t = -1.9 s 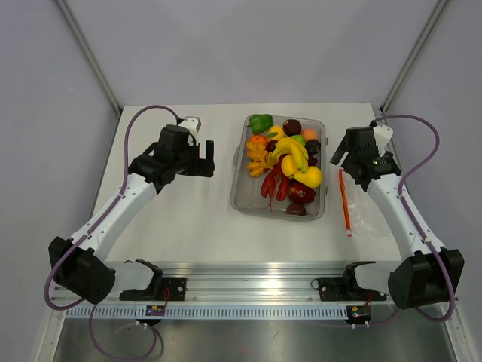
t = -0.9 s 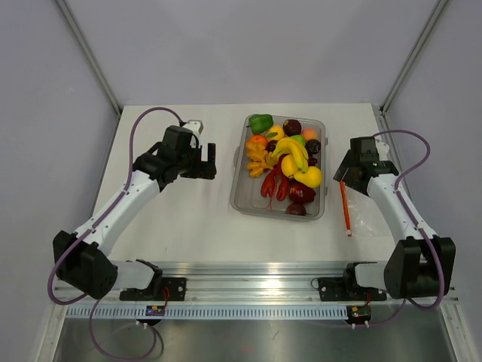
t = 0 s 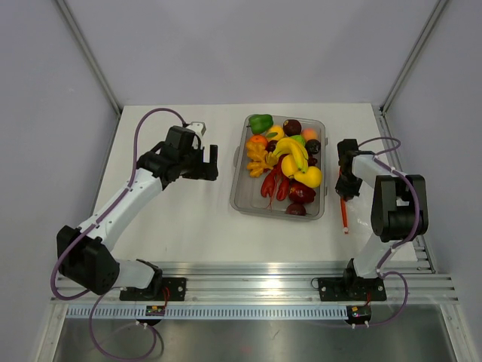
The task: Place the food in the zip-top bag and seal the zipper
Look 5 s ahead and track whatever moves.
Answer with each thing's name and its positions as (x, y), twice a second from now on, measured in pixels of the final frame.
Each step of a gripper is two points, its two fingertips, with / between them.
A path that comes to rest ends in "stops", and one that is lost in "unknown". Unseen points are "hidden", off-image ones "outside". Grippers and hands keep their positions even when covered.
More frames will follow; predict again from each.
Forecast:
clear zip-top bag with orange zipper: (367, 201) (362, 200) (344, 175) (336, 183) (331, 189) (331, 189) (328, 192) (334, 190) (351, 189) (361, 191) (361, 191)
robot's left gripper: (192, 171)/(217, 174) (203, 164)/(228, 166) (272, 158)/(291, 161) (309, 169)/(325, 172) (320, 178)/(320, 178) (308, 176)/(308, 176) (310, 181)/(310, 181) (307, 181)/(307, 181) (301, 171)/(315, 180) (278, 159)/(293, 164) (287, 175)/(298, 179)
robot's right gripper: (347, 199)/(348, 200) (349, 182)/(349, 182) (338, 168)/(338, 168) (330, 175)/(330, 175) (339, 184)/(339, 184) (366, 181)/(366, 181) (342, 188)/(351, 193) (352, 187)/(352, 187) (370, 181)/(370, 181) (368, 186)/(368, 186) (366, 184)/(366, 184)

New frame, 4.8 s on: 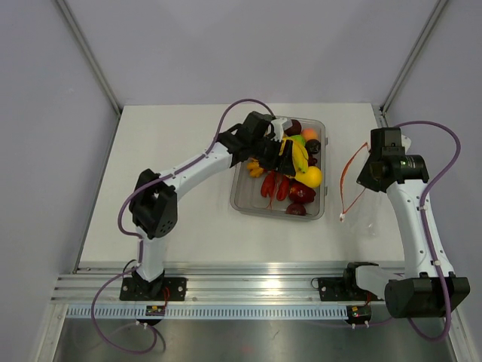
clear zip-top bag with orange zipper: (361, 192) (361, 191) (361, 191) (360, 192) (360, 193) (359, 194) (356, 193) (343, 188) (338, 185) (335, 185) (333, 187)
yellow banana bunch: (291, 152) (291, 152) (291, 152) (291, 152) (291, 153) (290, 155) (290, 162) (292, 183) (306, 171) (311, 172) (310, 175)
robot's left gripper: (283, 170)/(295, 174) (292, 182)/(303, 188) (294, 170)/(307, 177) (297, 142)/(314, 148) (288, 154)/(303, 157) (290, 161)/(296, 162) (285, 164)/(289, 167) (281, 185)/(280, 188) (294, 168)/(291, 168) (300, 174)/(298, 173) (300, 176)/(298, 175)
robot's right gripper: (367, 185)/(367, 185) (366, 183)/(366, 183) (366, 185)/(366, 185) (363, 187)/(363, 187) (361, 187)/(361, 187) (361, 187)/(361, 187) (357, 186)/(357, 186) (341, 181)/(341, 181) (331, 177)/(331, 177) stops

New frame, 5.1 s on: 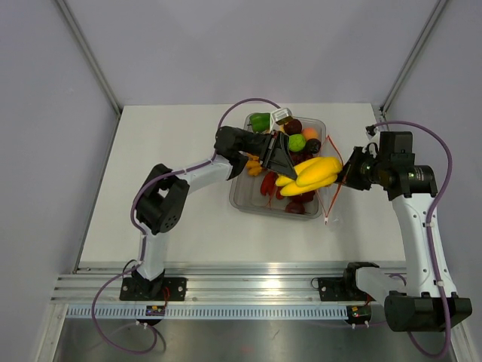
clear zip-top bag with orange zipper: (333, 187) (326, 189) (316, 190) (313, 187) (317, 188) (319, 189) (320, 189) (334, 168) (340, 176) (340, 185) (341, 185)
yellow banana bunch: (310, 176) (309, 177) (305, 179) (306, 179) (318, 196) (322, 204) (324, 203) (331, 182) (339, 191) (341, 200) (342, 200)
robot's left gripper: (300, 177)/(298, 176) (306, 177)/(307, 177) (303, 180)/(306, 180) (307, 174)/(312, 174) (291, 180)/(306, 187) (271, 171)/(289, 175) (295, 178)/(300, 179) (320, 158)/(320, 158) (332, 167)/(332, 167) (329, 174)/(329, 174) (328, 177)/(328, 177)
robot's right gripper: (333, 179)/(333, 179) (331, 178)/(331, 178) (322, 178)/(322, 178) (310, 179)/(310, 179) (323, 178)/(323, 178) (323, 177)/(323, 177) (324, 178)/(324, 178) (348, 168)/(348, 168) (363, 181)/(363, 181) (354, 190)/(366, 195) (361, 190)/(361, 190)

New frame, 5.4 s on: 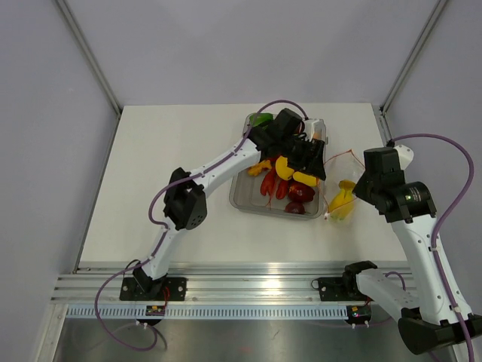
clear zip-top bag with orange zipper: (342, 186) (344, 187) (343, 185) (332, 183) (328, 184) (329, 184) (330, 185) (330, 185) (329, 185) (328, 186) (326, 189)
yellow lemon: (285, 167) (285, 168) (285, 169) (285, 167) (289, 162) (290, 162) (289, 162) (286, 159) (288, 149) (310, 171) (319, 188)
robot's left gripper: (310, 173)/(324, 177) (269, 153)/(285, 154) (274, 168)/(292, 168) (276, 173)/(291, 172) (281, 167)/(289, 167) (277, 165)/(293, 164) (282, 162)/(298, 162) (276, 162)/(291, 163) (279, 148)/(294, 152) (303, 167)/(317, 170) (303, 166)/(320, 169)
robot's right gripper: (362, 189)/(362, 189) (363, 187)/(363, 187) (360, 184)/(360, 184) (340, 177)/(340, 177) (331, 179)/(331, 179) (332, 179)/(332, 179) stops

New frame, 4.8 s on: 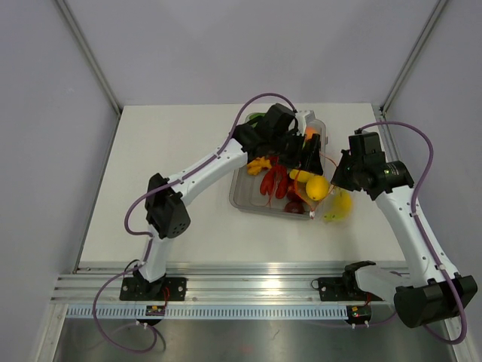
yellow lemon: (317, 188) (322, 187) (330, 194) (335, 200) (335, 200) (335, 200) (335, 200) (335, 202) (335, 204) hidden hidden
yellow pear: (303, 172) (303, 172) (303, 172) (302, 172) (302, 173) (301, 170) (300, 164) (325, 170) (330, 178) (330, 192) (333, 206)
robot's left gripper: (302, 169)/(322, 173) (283, 152)/(296, 153) (281, 163)/(296, 170) (289, 172)/(305, 177) (294, 170)/(311, 174) (297, 169)/(311, 173) (284, 151)/(298, 155) (314, 159)/(327, 165) (323, 172)/(335, 179) (321, 172)/(336, 180) (296, 171)/(313, 178)
robot's right gripper: (334, 181)/(334, 181) (337, 183)/(337, 183) (345, 182)/(345, 182) (346, 182)/(346, 182) (346, 182)/(346, 182) (346, 182)/(346, 182) (344, 182)/(344, 182) (340, 182)/(340, 182) (343, 186)/(343, 186) stops

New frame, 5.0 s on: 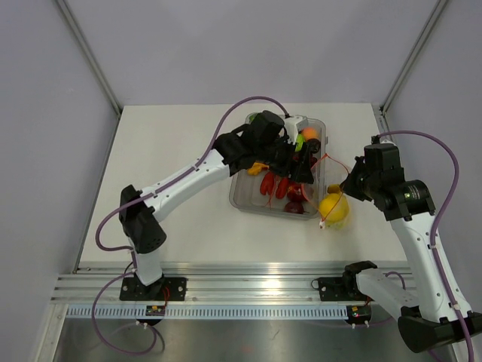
large dark red apple: (299, 192) (299, 192) (299, 192) (299, 192) (299, 192) (299, 192) (300, 192) (299, 190) (294, 181) (290, 172) (287, 162)
robot's left gripper: (296, 174)/(313, 181) (309, 193)/(310, 194) (315, 173)/(324, 176) (273, 165)/(289, 168) (278, 174)/(290, 183) (290, 179)/(295, 196) (294, 180)/(299, 198) (295, 182)/(300, 198) (295, 184)/(300, 199) (279, 179)/(286, 193) (277, 155)/(285, 170)

